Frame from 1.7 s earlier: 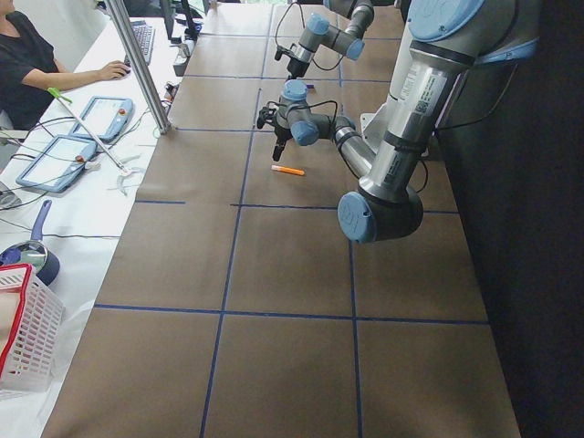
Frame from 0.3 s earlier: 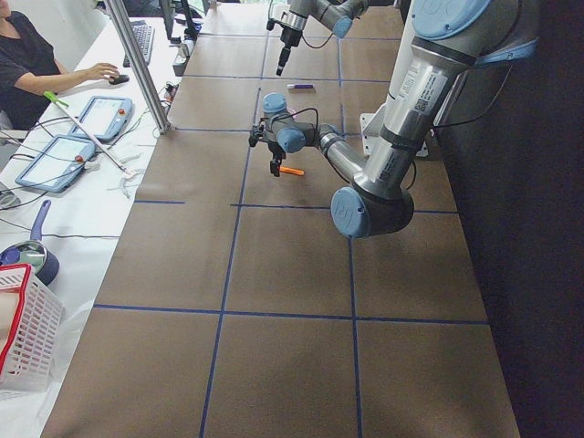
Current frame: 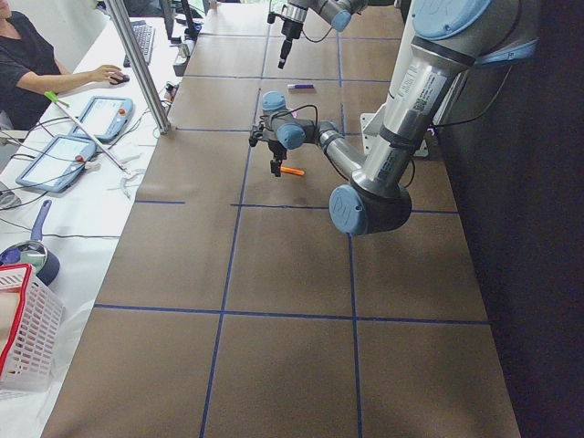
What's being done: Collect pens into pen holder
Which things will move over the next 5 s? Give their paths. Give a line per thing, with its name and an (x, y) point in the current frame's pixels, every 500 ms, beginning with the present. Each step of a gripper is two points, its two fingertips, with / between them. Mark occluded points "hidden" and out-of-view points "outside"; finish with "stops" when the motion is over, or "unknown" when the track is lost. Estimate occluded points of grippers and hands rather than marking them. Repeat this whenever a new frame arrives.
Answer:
orange pen: (287, 170) (287, 170) (287, 170) (287, 167) (285, 162) (284, 157) (276, 127) (270, 102) (273, 101) (276, 101) (278, 104)
robot's left gripper: (279, 177)/(285, 161) (282, 174)/(287, 160) (283, 176)/(287, 164) (282, 175)/(284, 169) (282, 173)/(283, 171) (278, 160)/(279, 157) (270, 126)/(271, 123) (265, 99)/(267, 96) (275, 96)/(276, 94) (275, 99)/(276, 96) (271, 103)/(277, 93)
robot's right gripper: (280, 70)/(282, 66) (280, 68)/(282, 65) (280, 69)/(282, 65) (280, 69)/(282, 65) (280, 69)/(282, 66) (280, 68)/(282, 65) (278, 63)/(280, 59) (273, 56)/(276, 52) stops

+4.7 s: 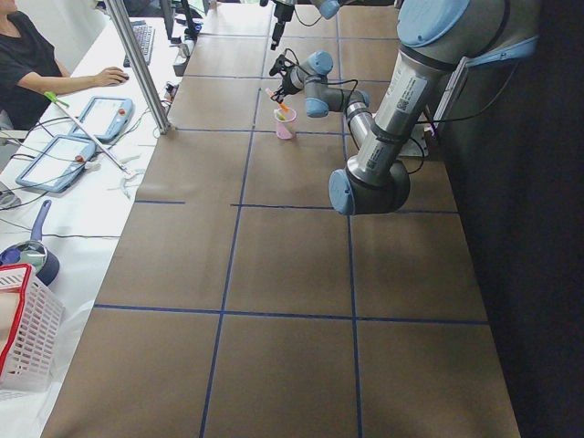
orange pen: (277, 100) (279, 107) (282, 114) (284, 121) stops
robot's left gripper: (273, 100)/(275, 96) (270, 103)/(278, 90) (260, 110)/(267, 97) (252, 132)/(260, 119) (263, 149)/(269, 138) (267, 155)/(273, 144) stops
robot's right gripper: (273, 52)/(276, 48) (274, 51)/(277, 47) (278, 53)/(280, 47) (281, 63)/(283, 57) (290, 78)/(292, 70) (297, 89)/(298, 81) (298, 91)/(299, 84) (299, 90)/(299, 88) (298, 89)/(299, 87) (291, 84)/(291, 82) (281, 85)/(282, 84)

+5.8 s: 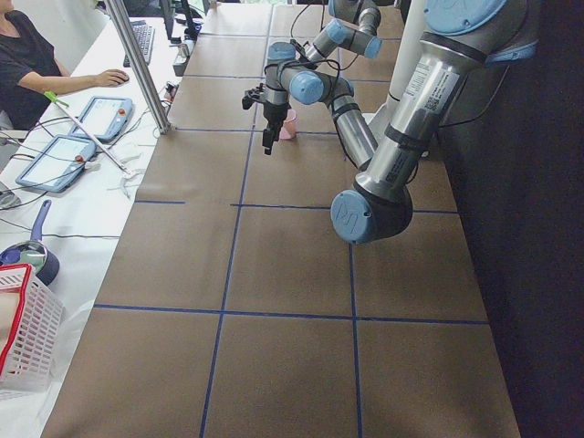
robot's left gripper: (268, 155)/(276, 143) (268, 155)/(276, 143) (266, 159)/(275, 147) (252, 170)/(263, 157) (238, 186)/(253, 168) (238, 216)/(254, 193) (251, 268)/(263, 239) (269, 297)/(278, 265) (271, 299)/(278, 267) (269, 308)/(277, 275) (262, 305)/(271, 273)
robot's right gripper: (279, 95)/(280, 94) (281, 100)/(282, 98) (282, 98)/(284, 90) (276, 68)/(277, 60) (272, 37)/(272, 29) (278, 16)/(276, 8) (285, 6)/outside (287, 4)/outside (288, 5)/outside (290, 5)/outside (294, 6)/outside

